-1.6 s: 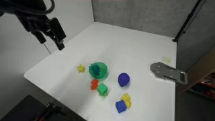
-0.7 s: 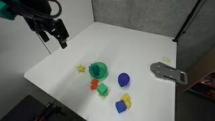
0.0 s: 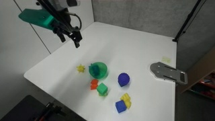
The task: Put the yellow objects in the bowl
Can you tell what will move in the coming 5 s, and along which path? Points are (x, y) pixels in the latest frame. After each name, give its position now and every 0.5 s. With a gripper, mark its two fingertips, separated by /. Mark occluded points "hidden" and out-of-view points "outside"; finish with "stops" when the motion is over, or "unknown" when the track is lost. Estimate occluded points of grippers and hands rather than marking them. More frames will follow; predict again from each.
small yellow star-shaped toy: (81, 69) (81, 69) (81, 69) (81, 69) (81, 69) (81, 69) (81, 69) (81, 69) (80, 66) (83, 60) (91, 57)
gripper: (78, 48)/(65, 43) (86, 54)/(75, 49) (83, 63)/(74, 58) (78, 66)/(70, 61) (80, 64)/(73, 60) (81, 66)/(75, 61) (83, 67)/(77, 64) (82, 67)/(80, 66) (80, 64)/(80, 63) (82, 57)/(81, 57) (92, 53)/(92, 53)

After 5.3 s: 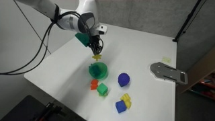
small yellow star-shaped toy: (97, 57) (102, 71) (102, 71) (102, 71) (102, 71) (102, 71) (102, 72) (101, 72) (101, 72) hidden hidden
gripper: (98, 54)/(97, 53) (101, 56)/(97, 52) (102, 60)/(95, 54) (107, 67)/(98, 61) (108, 73)/(99, 67) (109, 73)/(100, 67) (119, 77)/(109, 69) (126, 82)/(114, 76) (129, 88)/(117, 82) (129, 92)/(118, 86) (132, 96)/(120, 91)

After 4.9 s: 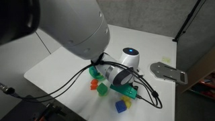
yellow rubber animal toy: (126, 101) (126, 101) (126, 101) (126, 99) (125, 97) (125, 94) (116, 86) (106, 77) (96, 68) (97, 69) (97, 69)
gripper: (131, 95)/(119, 90) (132, 99)/(120, 93) (132, 100)/(120, 95) (131, 98)/(123, 95) (132, 91)/(125, 89) (129, 90)/(122, 88) (120, 87)/(113, 85) (107, 74)/(101, 73) (99, 66)/(93, 65) (99, 62)/(95, 61) (105, 61)/(96, 59)

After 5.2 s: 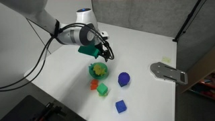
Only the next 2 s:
gripper: (106, 61)/(97, 58) (105, 61)/(94, 58) (99, 64)/(85, 58) (89, 58)/(73, 52) (77, 50)/(60, 45)

